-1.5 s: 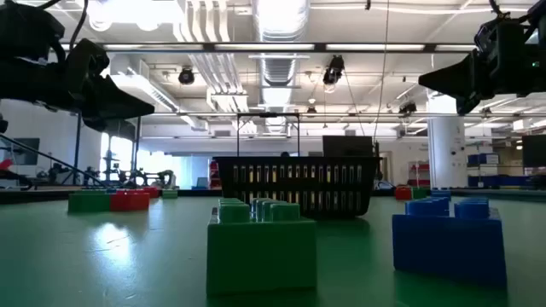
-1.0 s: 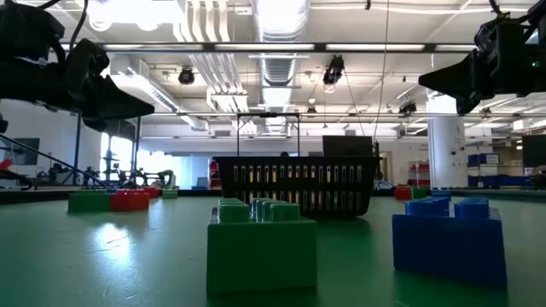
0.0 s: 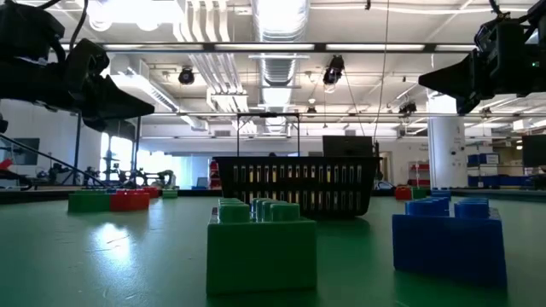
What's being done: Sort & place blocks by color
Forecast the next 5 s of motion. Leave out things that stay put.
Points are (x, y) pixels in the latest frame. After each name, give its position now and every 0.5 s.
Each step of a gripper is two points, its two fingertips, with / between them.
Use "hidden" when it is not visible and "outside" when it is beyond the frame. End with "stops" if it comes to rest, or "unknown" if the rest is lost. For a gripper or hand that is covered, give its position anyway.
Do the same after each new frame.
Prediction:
green block: (418, 193) (418, 193) (418, 193) (418, 193) (418, 193) (418, 193) (418, 193) (418, 193) (418, 193) (403, 182) (316, 136)
robot's right gripper: (417, 95)/(417, 95) (417, 92)/(417, 92) (407, 77)/(407, 77) (394, 122)/(394, 122) (396, 153)/(406, 154) (403, 177)/(420, 174) (394, 181)/(411, 181) (401, 180)/(418, 178) (403, 191)/(419, 189) (391, 181)/(400, 181) (305, 135)/(312, 138)

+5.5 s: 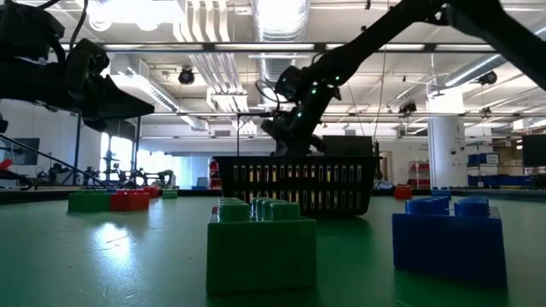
blue block: (113, 196) (113, 196) (113, 196) (113, 196) (113, 196) (113, 196) (113, 196) hidden (154, 197) stops
robot's left gripper: (152, 120)/(152, 120) (152, 120)/(152, 120) (152, 120)/(152, 120) (152, 119)/(152, 119) (157, 101)/(157, 101) (163, 131)/(163, 131) (131, 168)/(135, 165) (110, 193)/(120, 191) (122, 193)/(128, 195) (146, 184)/(155, 183) (154, 187)/(159, 190)
robot's right gripper: (278, 166)/(284, 167) (276, 183)/(283, 184) (277, 183)/(284, 184) (287, 150)/(287, 150) (323, 123)/(323, 123) (351, 125)/(351, 125) (349, 125)/(349, 125) stops

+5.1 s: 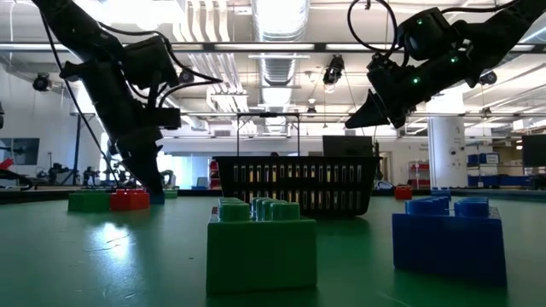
blue block: (154, 197) (156, 197) (206, 119) (277, 110) hidden hidden hidden hidden hidden hidden hidden
robot's left gripper: (153, 190)/(157, 193) (149, 196)/(149, 198) (205, 124)/(204, 119) (274, 127)/(274, 119) (296, 187)/(299, 186) (290, 190)/(295, 191) (300, 116)/(302, 110) (243, 91)/(243, 89) (221, 101)/(221, 101) stops
robot's right gripper: (346, 125)/(346, 125) (348, 129)/(348, 129) (349, 129)/(349, 130) (349, 130)/(349, 130) (351, 133)/(351, 133) (351, 133)/(351, 133) (354, 137)/(354, 137) (367, 145)/(367, 145) (409, 157)/(410, 157) (520, 108)/(506, 117) outside

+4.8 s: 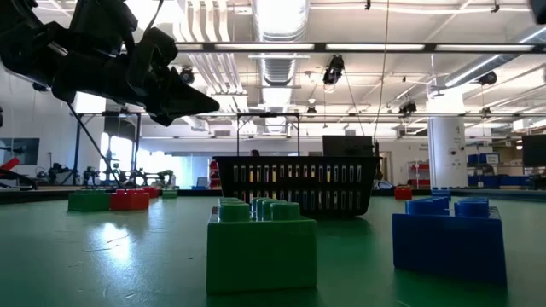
red block: hidden hidden hidden hidden (454, 115) (297, 120) hidden hidden hidden hidden hidden
robot's left gripper: (219, 106)/(219, 106) (219, 105)/(219, 105) (219, 105)/(219, 105) (220, 104)/(220, 104) (221, 100)/(221, 100) (222, 100)/(222, 100) (221, 101)/(221, 101) (221, 101)/(221, 101) (220, 103)/(220, 103) (219, 106)/(219, 106) (209, 125)/(209, 125)
robot's right gripper: outside outside outside outside (394, 103)/(391, 109) (274, 111)/(278, 113) (274, 185)/(277, 184) (273, 177)/(276, 175) (289, 119)/(290, 119) (330, 117)/(330, 117) (336, 126)/(336, 126)

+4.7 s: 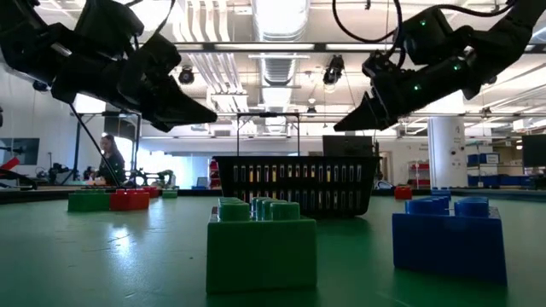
green block: hidden hidden hidden hidden hidden hidden hidden hidden (104, 89) (206, 108) (268, 120)
robot's left gripper: (216, 118)/(216, 118) (201, 125)/(201, 125) (104, 124)/(104, 124) outside outside outside outside outside (138, 86)/(133, 83) (255, 84)/(257, 83) (280, 134)/(282, 133)
robot's right gripper: (335, 129)/(335, 129) (342, 125)/(342, 125) (346, 123)/(346, 123) stops

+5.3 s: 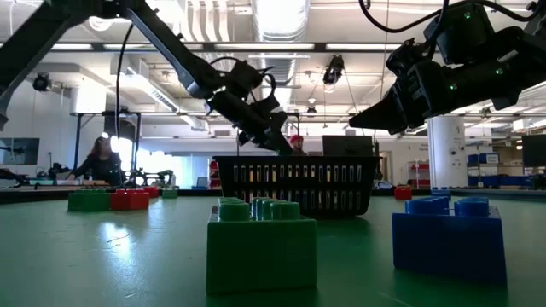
robot's left gripper: (286, 150)/(288, 150) (282, 160)/(286, 159) (279, 139)/(283, 138) (255, 99)/(255, 99) (232, 89)/(232, 89) (231, 84)/(231, 84) (226, 80)/(226, 79) (205, 64)/(205, 64) (200, 70)/(199, 70) (181, 65)/(180, 65) (175, 77)/(175, 77)
robot's right gripper: (350, 123)/(350, 123) (350, 123)/(350, 123) (350, 110)/(350, 110) (391, 86)/(391, 86) stops

